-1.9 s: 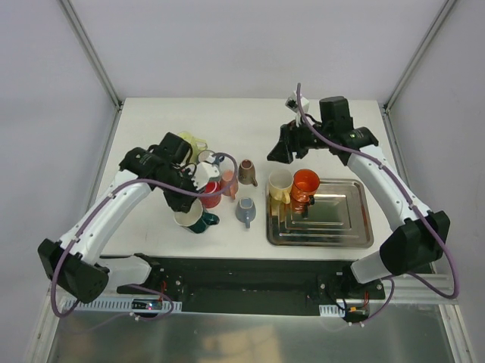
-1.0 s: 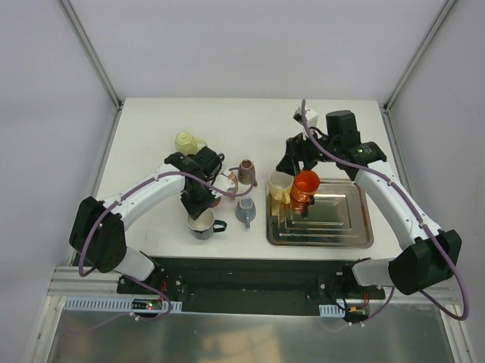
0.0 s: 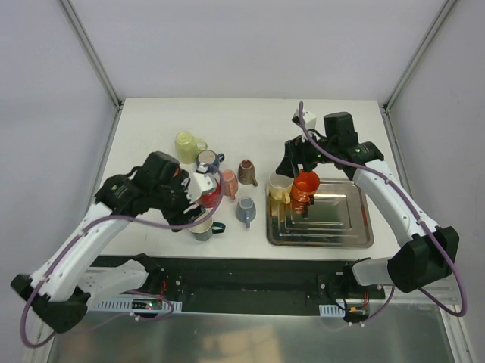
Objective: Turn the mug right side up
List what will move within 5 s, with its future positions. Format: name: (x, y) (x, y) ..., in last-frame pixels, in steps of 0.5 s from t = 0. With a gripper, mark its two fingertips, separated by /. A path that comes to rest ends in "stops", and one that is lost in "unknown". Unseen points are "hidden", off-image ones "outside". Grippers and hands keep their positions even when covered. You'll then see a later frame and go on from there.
dark green mug: (202, 225) (202, 225) (202, 225) (202, 223) (203, 220) (235, 173) (333, 162) (333, 178) stops
robot's left gripper: (183, 202)/(192, 223) (145, 203)/(170, 211) (125, 214)/(150, 203) (124, 218)/(147, 205) (127, 213)/(147, 200) (132, 195)/(149, 184) (134, 188)/(149, 178) (133, 189)/(149, 179) stops
robot's right gripper: (277, 171)/(290, 162) (250, 201)/(258, 185) (236, 225)/(240, 207) (219, 234)/(221, 220) (221, 229)/(221, 225) (248, 178)/(250, 174) (337, 179)/(341, 179) (331, 196)/(335, 197) stops

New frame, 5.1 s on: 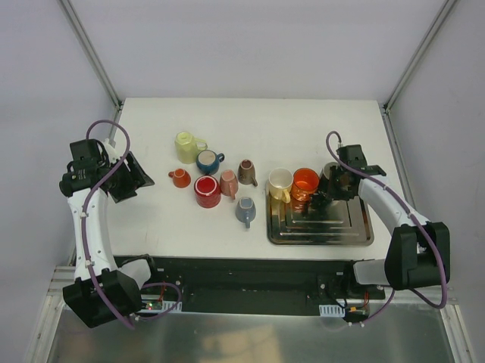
large red mug: (208, 191) (208, 191) (208, 191) (208, 191) (208, 191) (208, 191) (208, 191) (208, 191) (207, 191) (200, 204) (192, 222)
robot's left gripper: (136, 192)/(152, 181) (137, 193)/(152, 183) (137, 194)/(152, 183) (142, 183)/(160, 175) (154, 136)/(176, 134) (174, 128)/(195, 127) (173, 143)/(196, 144) (191, 176)/(214, 179) (193, 184)/(217, 189) (194, 191)/(206, 208) (192, 201)/(189, 227)
robot's right gripper: (329, 197)/(333, 197) (326, 202)/(336, 203) (323, 198)/(340, 200) (324, 179)/(344, 181) (281, 160)/(296, 154) (274, 162)/(290, 156) (274, 167)/(290, 160) (271, 168)/(286, 160) (275, 177)/(290, 169) (275, 178)/(291, 170) (272, 182)/(286, 172)

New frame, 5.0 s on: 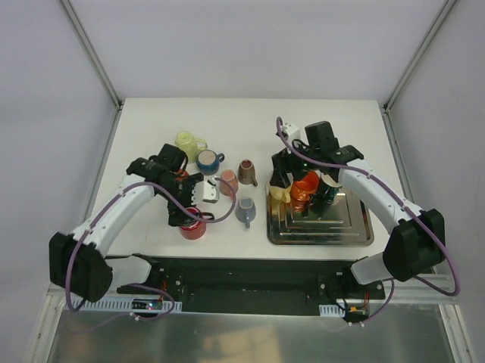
large red mug: (192, 223) (192, 223) (192, 223) (192, 223) (194, 204) (203, 173) (215, 138) (222, 127) (225, 122) (210, 154) (197, 195)
robot's left gripper: (192, 199)/(189, 225) (147, 192)/(173, 204) (122, 206)/(150, 194) (121, 207)/(148, 193) (117, 199)/(145, 188) (125, 136)/(154, 151) (192, 121)/(203, 139) (208, 120)/(211, 123) (212, 116)/(213, 117) (199, 142)/(200, 144) (184, 193)/(186, 194)
robot's right gripper: (271, 183)/(284, 171) (229, 207)/(232, 187) (214, 227)/(211, 209) (209, 227)/(207, 214) (208, 216)/(208, 213) (219, 149)/(220, 149) (224, 155)/(224, 156) (230, 145)/(231, 147) (231, 140)/(231, 142) (246, 130)/(251, 136) (262, 125)/(273, 124)

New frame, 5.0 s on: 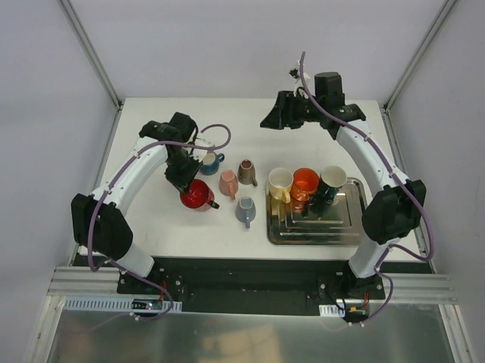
large red mug: (197, 195) (202, 199) (204, 201) (205, 200) (205, 196) (205, 195) (205, 195) (204, 195) (204, 196) (205, 190) (213, 159)
robot's left gripper: (185, 192)/(186, 193) (189, 198)/(191, 199) (191, 198)/(193, 199) (192, 199)/(194, 199) (186, 180)/(196, 186) (148, 155)/(175, 156) (146, 173)/(170, 166) (146, 178)/(168, 166) (147, 180)/(168, 167) (149, 176)/(168, 163) (143, 175)/(164, 161)
robot's right gripper: (262, 125)/(273, 123) (270, 141)/(282, 137) (271, 145)/(283, 140) (270, 147)/(282, 143) (265, 155)/(277, 150) (236, 187)/(237, 171) (224, 196)/(220, 179) (222, 203)/(218, 187) (219, 202)/(220, 191) (219, 200)/(219, 197) (218, 190)/(219, 187)

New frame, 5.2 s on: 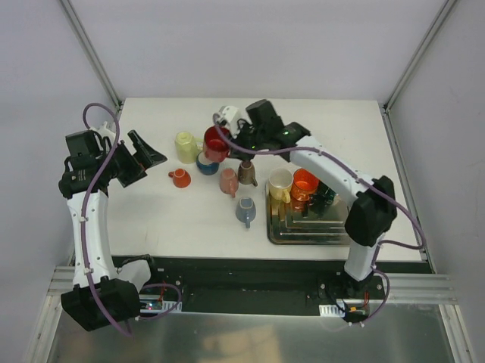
large red mug: (217, 144) (292, 150) (361, 170) (358, 176) (356, 182) (355, 187) stops
lime green mug: (188, 147) (188, 147) (188, 147) (188, 147) (188, 147) (188, 147) (188, 147) (188, 148) (168, 156) (153, 169) (156, 195)
robot's left gripper: (146, 171)/(165, 156) (153, 168)/(168, 151) (155, 163)/(169, 146) (155, 163)/(169, 145) (155, 163)/(169, 145) (154, 162)/(169, 146) (160, 148)/(183, 142) (174, 139)/(194, 134) (169, 145)/(187, 141) (140, 163)/(157, 157) (140, 191)/(159, 187)
robot's right gripper: (232, 154)/(234, 151) (345, 141)/(349, 141) (361, 183)/(365, 184) (355, 195)/(359, 196) (353, 198)/(356, 199) (352, 185)/(366, 188) (347, 169)/(362, 174) (344, 170)/(359, 174) (343, 171)/(358, 175) (326, 167)/(340, 169) (302, 167)/(316, 165)

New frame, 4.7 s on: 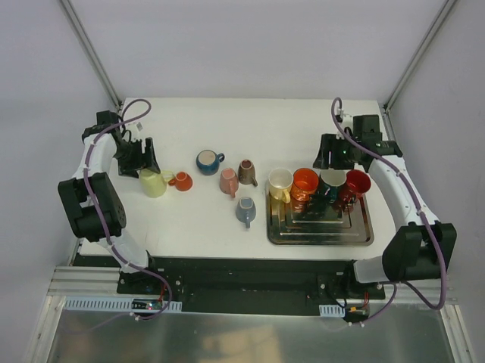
lime green mug: (153, 181) (158, 205) (179, 211) (178, 210) (178, 210) (176, 207) (187, 175) (201, 125) (202, 127) (205, 138) (196, 171)
robot's left gripper: (139, 175)/(158, 171) (144, 199)/(162, 195) (164, 202)/(182, 203) (142, 186)/(168, 182) (117, 192)/(142, 176) (111, 192)/(136, 176) (122, 169)/(149, 164) (156, 126)/(175, 146) (189, 124)/(195, 135) (193, 130)/(194, 132) (181, 185)/(182, 187)
robot's right gripper: (314, 165)/(329, 165) (288, 172)/(301, 167) (239, 192)/(245, 179) (213, 206)/(216, 192) (196, 213)/(197, 201) (191, 214)/(191, 211) (201, 198)/(203, 196) (208, 147)/(209, 148) (214, 148)/(214, 149) (218, 145)/(218, 151) (233, 129)/(241, 132)

